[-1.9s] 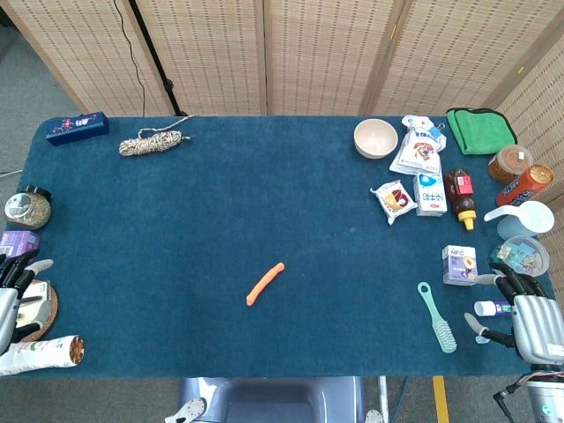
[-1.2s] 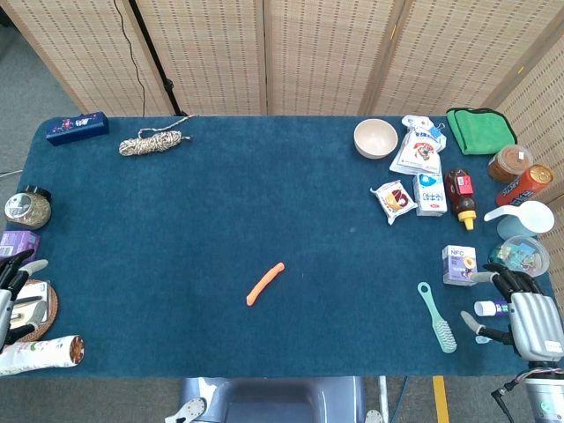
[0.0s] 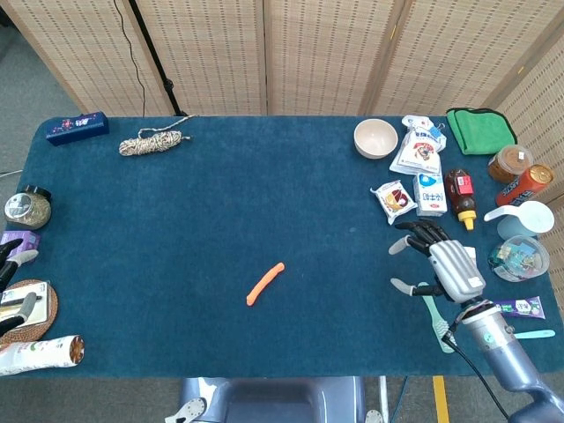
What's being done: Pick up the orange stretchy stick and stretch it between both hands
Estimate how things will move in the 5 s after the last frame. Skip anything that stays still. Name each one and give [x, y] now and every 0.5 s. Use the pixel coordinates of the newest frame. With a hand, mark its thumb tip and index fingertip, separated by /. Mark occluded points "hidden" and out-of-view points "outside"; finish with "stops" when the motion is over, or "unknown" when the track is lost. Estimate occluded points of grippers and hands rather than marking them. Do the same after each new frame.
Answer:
orange stretchy stick: [264, 283] [264, 283] [264, 283] [264, 283] [264, 283] [264, 283] [264, 283] [264, 283] [264, 285] [264, 280] [269, 268]
left robot hand: [34, 293]/[38, 252] [39, 287]/[45, 247] [37, 287]/[43, 246] [31, 288]/[37, 248] [27, 290]/[32, 250] [22, 291]/[27, 252] stops
right robot hand: [391, 280]/[389, 252] [345, 269]/[340, 244] [318, 272]/[310, 249] [297, 275]/[289, 254] [283, 276]/[274, 256] [278, 276]/[269, 259] [279, 279]/[271, 263] [279, 281]/[274, 267] [275, 283]/[274, 270] [274, 280]/[278, 270] [278, 274]/[286, 267]

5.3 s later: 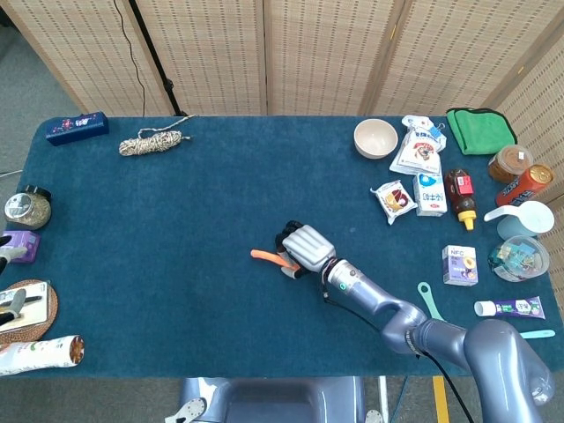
orange stretchy stick: [275, 258] [283, 257] [278, 260] [273, 259] [267, 260] [259, 265] [254, 268] stops
left robot hand: [23, 290]/[27, 249] [47, 285]/[54, 244] [113, 270]/[131, 234] [165, 261]/[188, 232] [196, 259]/[218, 235] [216, 259]/[238, 238] [228, 261]/[247, 243] [235, 262]/[250, 249] [237, 261]/[246, 253] stops
right robot hand: [283, 269]/[292, 263] [290, 268]/[301, 265] [285, 273]/[298, 271] [280, 273]/[295, 273] [275, 276]/[290, 276] [268, 281]/[284, 282] [263, 285]/[280, 286] stops

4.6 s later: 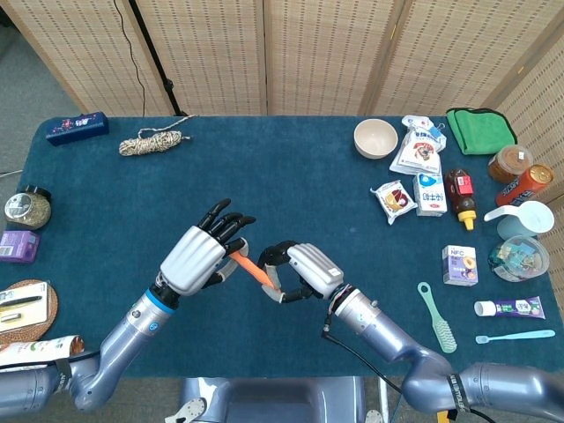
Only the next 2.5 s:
orange stretchy stick: [253, 269] [253, 269] [254, 266] [253, 259] [247, 249] [238, 239]
left robot hand: [236, 260]/[243, 255] [235, 259]/[242, 255] [234, 256]/[240, 253] [221, 242]/[226, 238] [200, 226]/[204, 222] [174, 210]/[178, 206]
right robot hand: [263, 286]/[279, 287] [264, 286]/[280, 287] [269, 285]/[285, 287] [279, 283]/[294, 287] [288, 281]/[303, 286] [295, 280]/[310, 286]

